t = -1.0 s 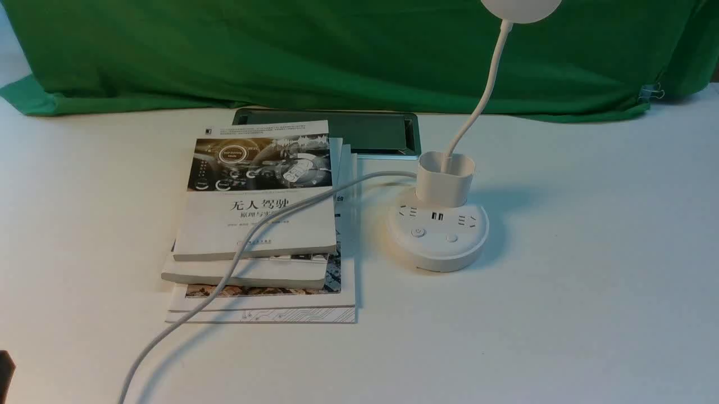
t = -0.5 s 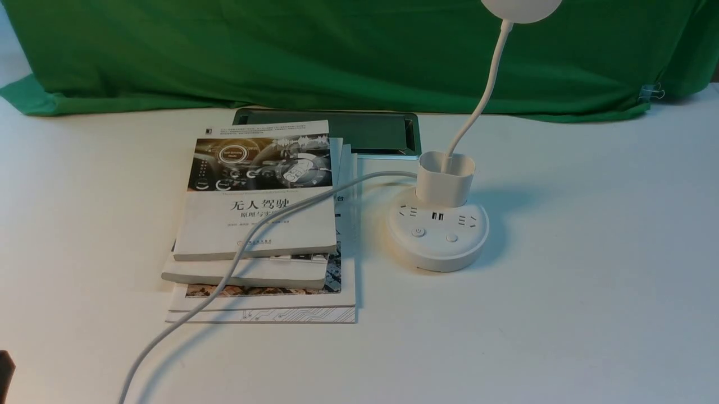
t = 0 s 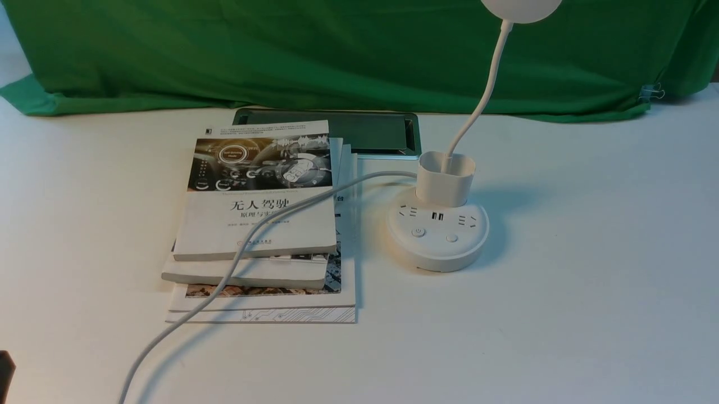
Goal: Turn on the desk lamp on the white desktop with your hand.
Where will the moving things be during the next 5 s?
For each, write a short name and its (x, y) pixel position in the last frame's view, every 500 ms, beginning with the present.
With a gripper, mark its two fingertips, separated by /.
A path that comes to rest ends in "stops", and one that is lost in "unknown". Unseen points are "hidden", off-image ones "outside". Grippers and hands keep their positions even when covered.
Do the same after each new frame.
robot's right gripper: outside outside outside outside (593, 196)/(595, 195) (462, 230)/(464, 229) (454, 228)/(456, 227) (455, 227)/(457, 225) (450, 231)/(451, 229) (444, 231)/(447, 230) (462, 234)/(464, 232)

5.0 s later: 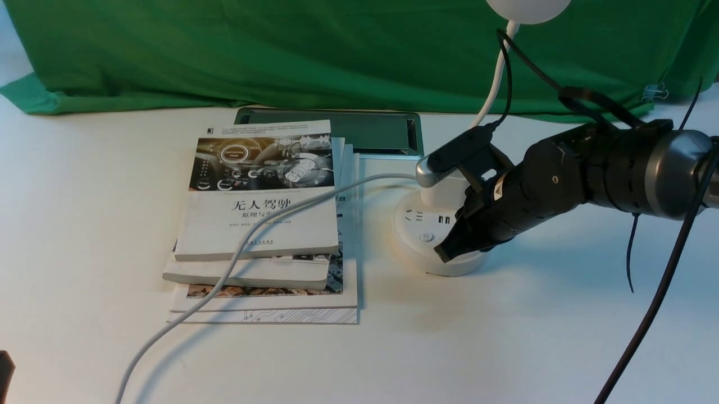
robot's right gripper: (462, 235)/(464, 233) (459, 239)/(462, 238) (462, 215)/(465, 213) (572, 153)/(578, 149) outside outside outside outside stops

